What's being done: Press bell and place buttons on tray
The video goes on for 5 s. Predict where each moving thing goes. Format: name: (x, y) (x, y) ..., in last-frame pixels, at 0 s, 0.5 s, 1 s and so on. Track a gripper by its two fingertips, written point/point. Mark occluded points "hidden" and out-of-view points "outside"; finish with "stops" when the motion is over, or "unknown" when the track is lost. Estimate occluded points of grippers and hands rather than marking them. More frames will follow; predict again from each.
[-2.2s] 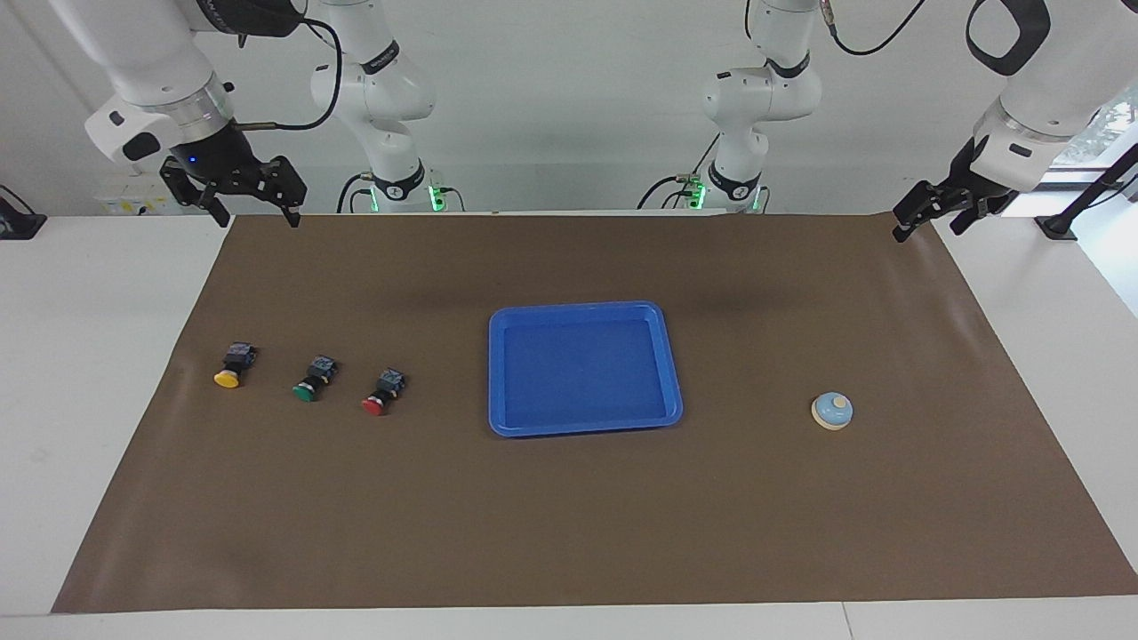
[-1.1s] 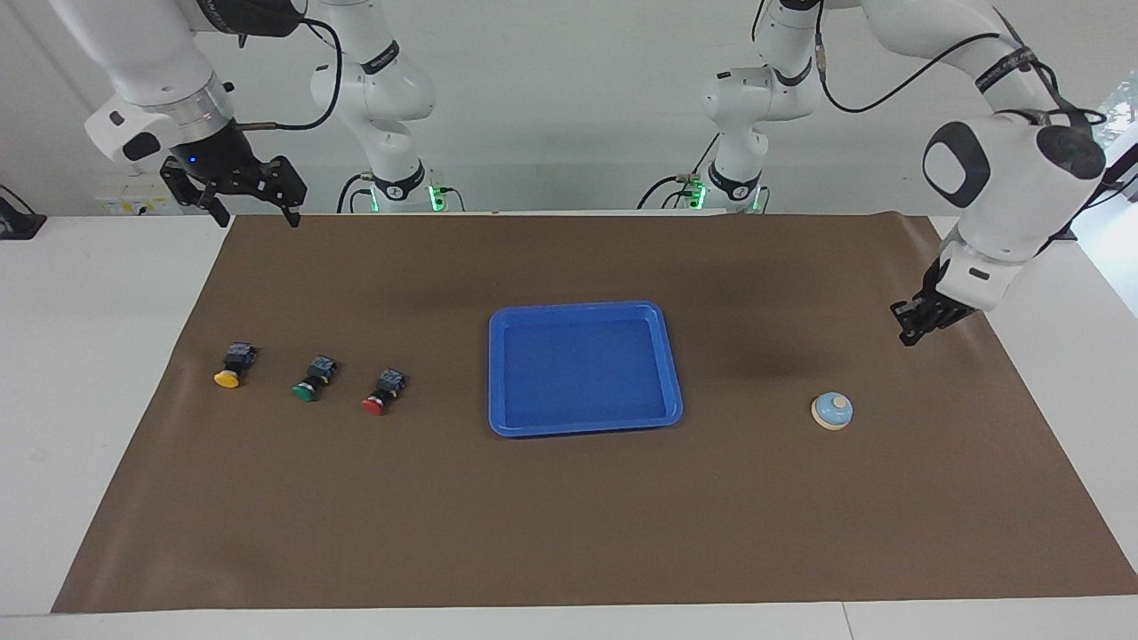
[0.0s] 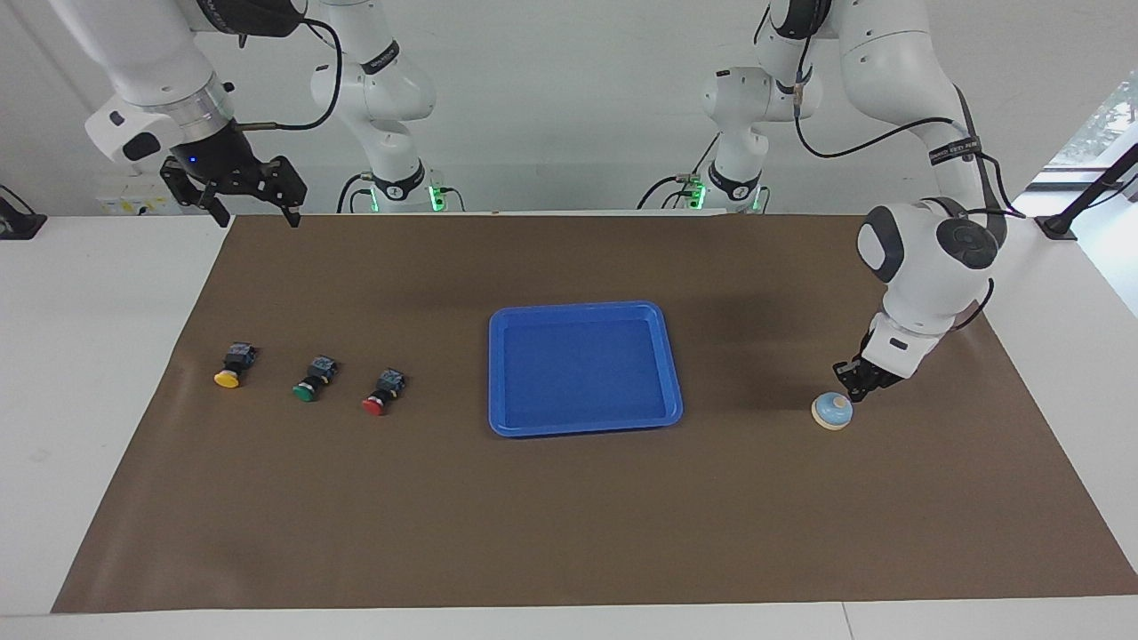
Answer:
robot's left gripper: (861, 397)/(862, 397) (845, 409)/(845, 409) (851, 401)/(852, 401) (879, 315)/(914, 310) (873, 259)/(929, 252) (873, 239)/(927, 232) stops
robot's right gripper: (226, 221)/(292, 221) (226, 221)/(292, 221) (226, 221)/(292, 221) (226, 221)/(292, 221) (226, 221)/(292, 221) (227, 220)/(293, 221) (232, 220)/(297, 220) (266, 262)/(328, 263) (326, 318)/(378, 326) (349, 364)/(397, 372) (362, 381)/(409, 389)

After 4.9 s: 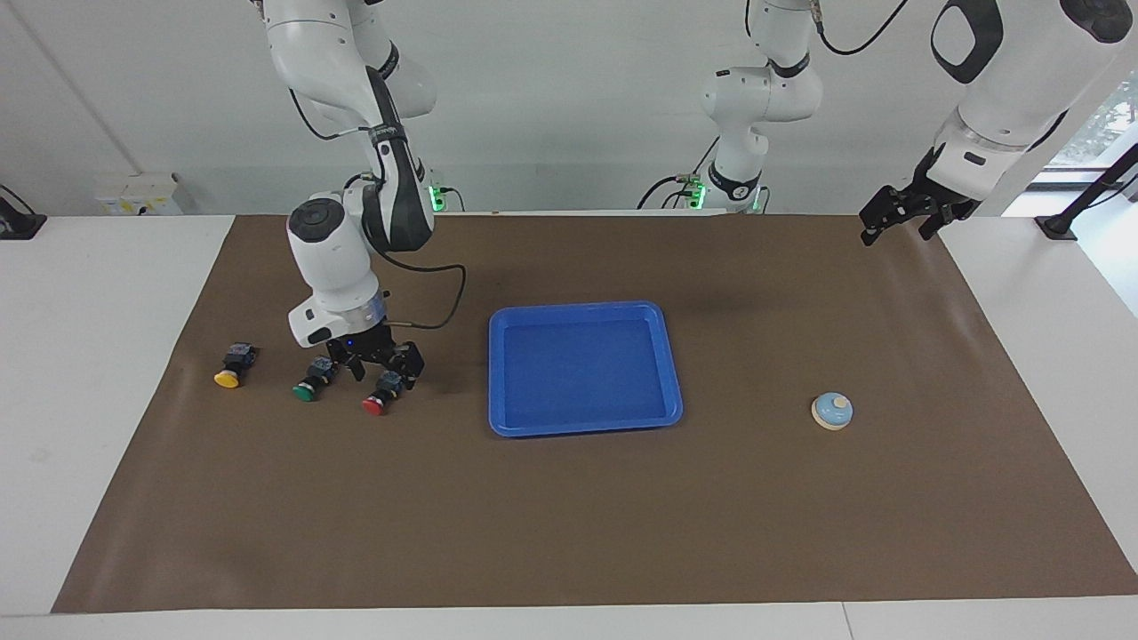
red push button: (384, 391) (384, 391) (383, 393) (390, 390) (438, 377) (530, 365) stops
robot's right gripper: (361, 378)/(408, 386) (367, 393)/(413, 401) (376, 396)/(405, 402) (382, 394)/(401, 398) (436, 379)/(458, 381) (523, 371)/(544, 370) (532, 371)/(552, 370) (514, 361)/(554, 366) (387, 344)/(435, 356) (302, 359)/(349, 373) (288, 373)/(331, 387)

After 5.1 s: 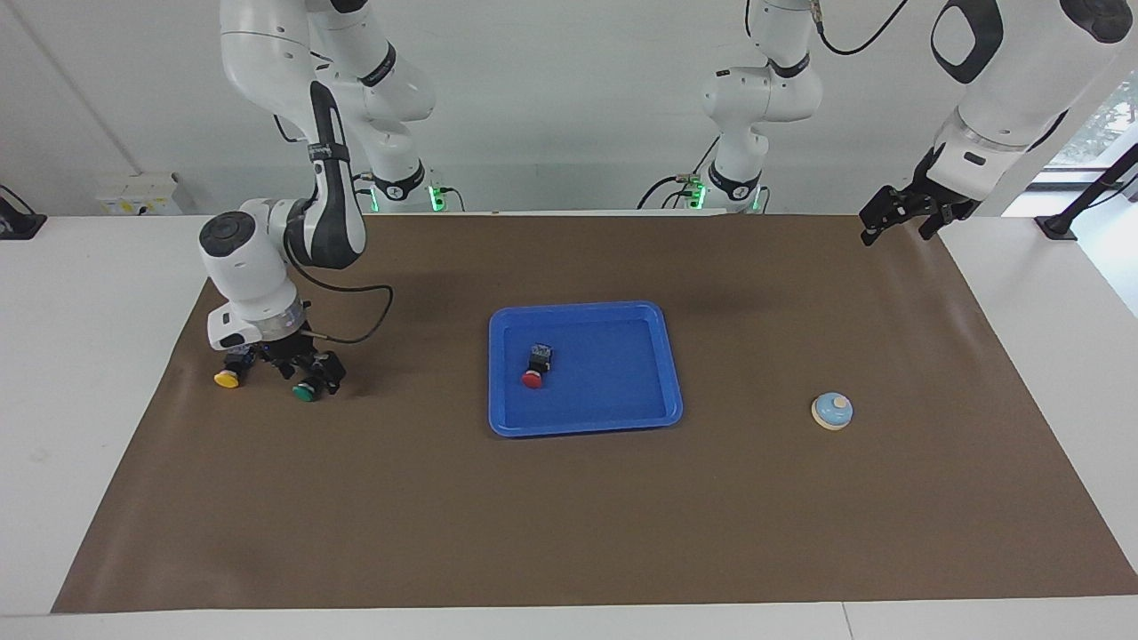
green push button: (315, 379) (317, 379) (328, 375) (392, 360) (513, 346) (580, 354) (583, 361) stops
robot's right gripper: (289, 376)/(331, 390) (304, 383)/(334, 393) (316, 383)/(331, 388) (384, 366)/(401, 371) (514, 346)/(532, 350) (576, 365)/(592, 369) (574, 372)/(591, 376) (564, 349)/(608, 364) (479, 326)/(527, 347) (324, 328)/(379, 343) (215, 349)/(268, 357)

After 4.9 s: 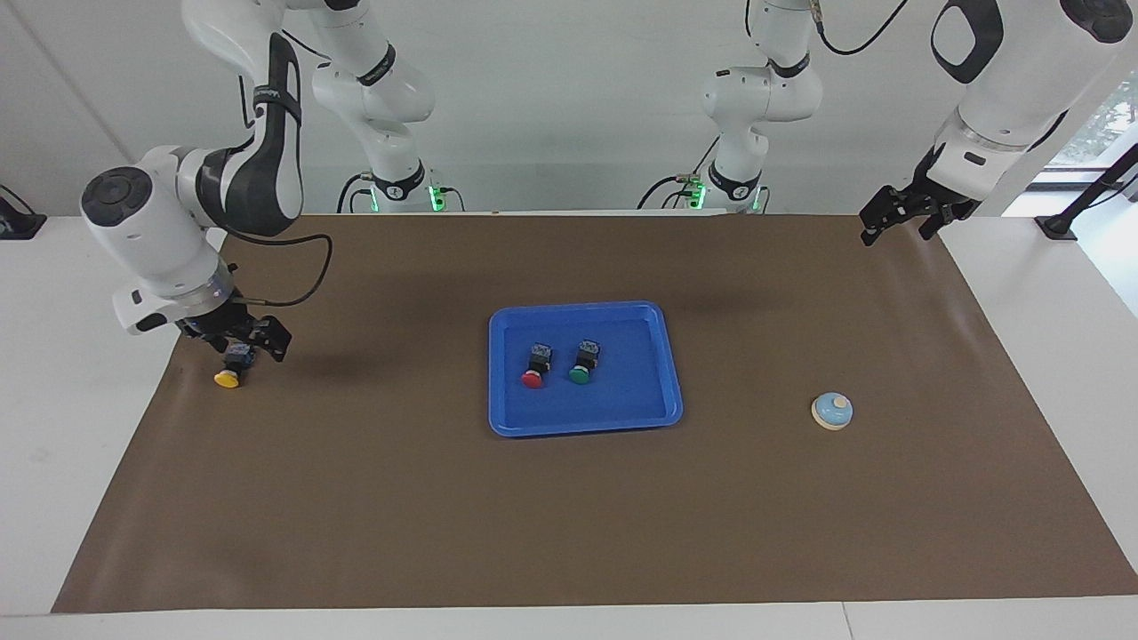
yellow push button: (235, 364) (235, 364) (235, 364) (235, 365) (238, 368) (294, 366) (419, 351) (557, 334) (627, 354) (638, 355) (637, 356)
robot's right gripper: (226, 348)/(279, 356) (191, 353)/(242, 359) (206, 357)/(254, 362) (214, 363)/(250, 367) (226, 367)/(247, 369) (269, 361)/(293, 363) (423, 349)/(447, 353) (552, 330)/(575, 333) (616, 354)/(638, 356) (627, 357)/(648, 358) (615, 358)/(650, 361)

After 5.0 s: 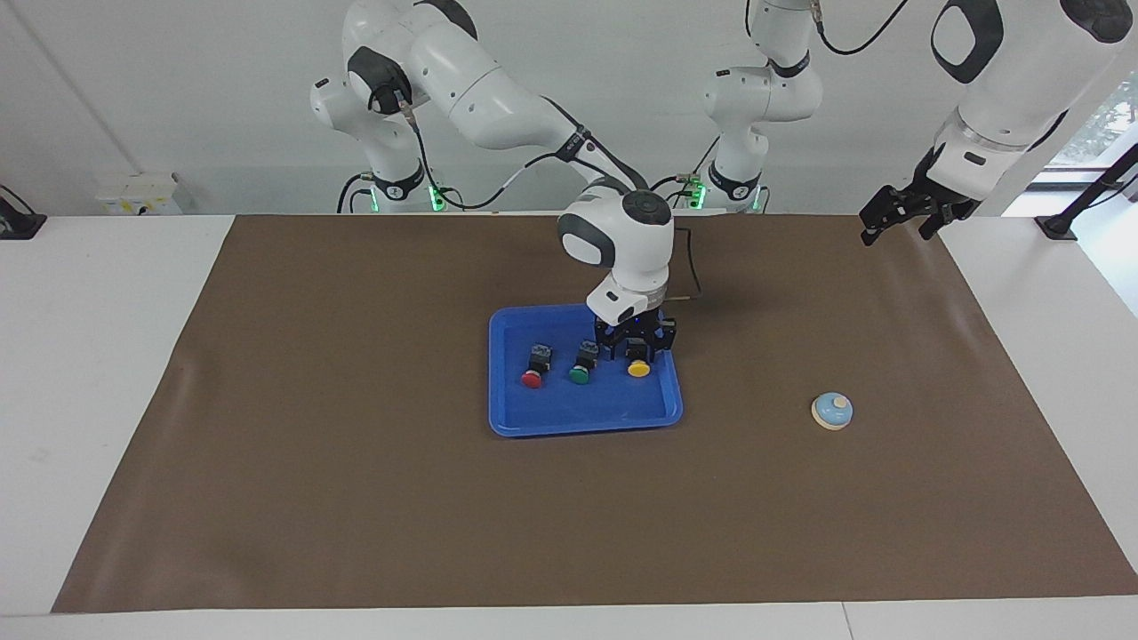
robot's right gripper: (616, 359)/(650, 361) (590, 332)/(641, 343) (452, 304)/(510, 317) (323, 272)/(390, 276) (226, 212)/(297, 211) (216, 175)/(286, 176) (227, 214)/(293, 215) (229, 210)/(295, 209) (231, 227)/(296, 226) stops

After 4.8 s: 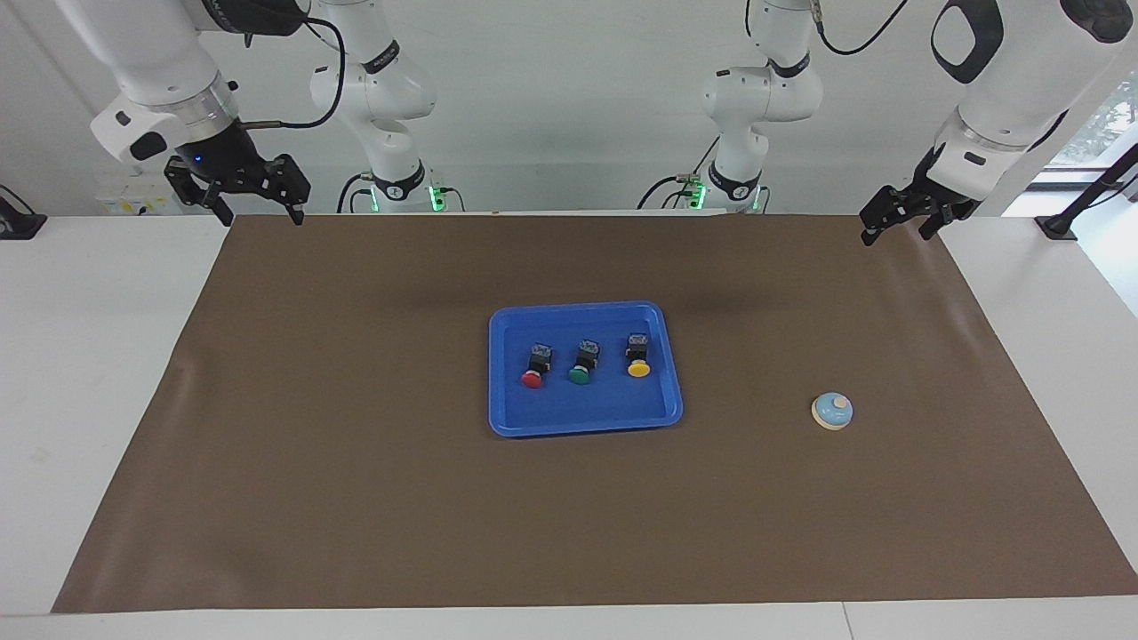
robot's left gripper: (873, 239)/(927, 232) (873, 239)/(927, 232) (873, 239)/(927, 232) (888, 259)/(925, 254) (885, 335)/(886, 335) (868, 378)/(869, 378) (864, 393)/(864, 393) (855, 412)/(855, 412) (856, 412)/(856, 412) (904, 356)/(908, 355) (909, 254)/(947, 248)

